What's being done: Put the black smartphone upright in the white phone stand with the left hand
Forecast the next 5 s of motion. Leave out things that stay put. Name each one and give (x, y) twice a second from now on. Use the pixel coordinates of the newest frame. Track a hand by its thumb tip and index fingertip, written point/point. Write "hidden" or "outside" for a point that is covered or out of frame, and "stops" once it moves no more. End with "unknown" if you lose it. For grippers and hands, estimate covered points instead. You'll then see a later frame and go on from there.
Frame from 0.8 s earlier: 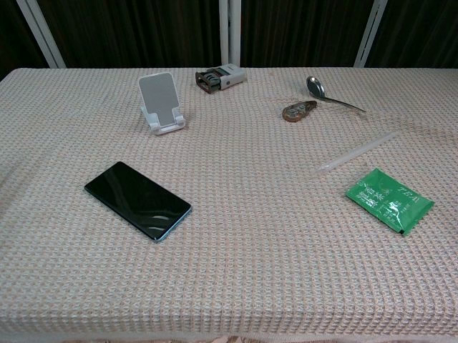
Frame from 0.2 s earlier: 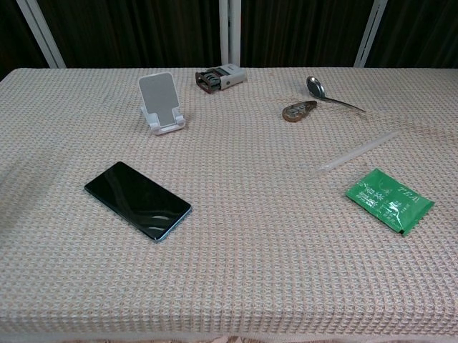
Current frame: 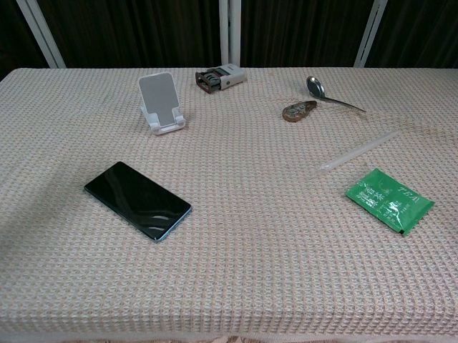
black smartphone: (137, 201) (137, 201) (137, 201) (137, 201) (137, 201) (137, 202) (136, 197) (132, 190) (116, 127) (120, 71) (152, 55)
left robot hand: outside (89, 212)/(166, 149) (106, 217)/(172, 169) (107, 218)/(169, 174) (109, 219)/(163, 181) (112, 217)/(159, 185) (113, 212)/(156, 180) (109, 207)/(152, 174) (92, 141)/(141, 114) (93, 78)/(146, 59) (121, 51)/(174, 43)

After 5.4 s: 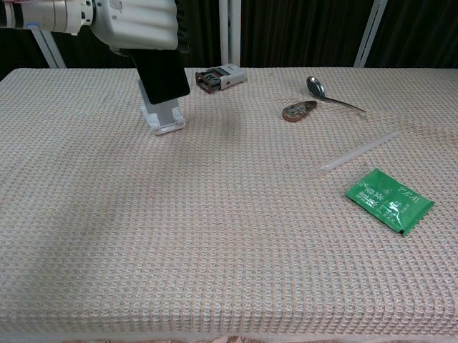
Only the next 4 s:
black smartphone: (158, 61) (157, 77) (158, 84) (158, 87) (157, 87) (156, 88) stops
left robot hand: (132, 55)/(180, 51) (131, 69)/(179, 69) (133, 76)/(180, 76) (134, 79)/(180, 78) (133, 80)/(179, 79) (131, 83)/(187, 82) (123, 87)/(197, 85) (118, 90)/(200, 78) (121, 89)/(206, 68)

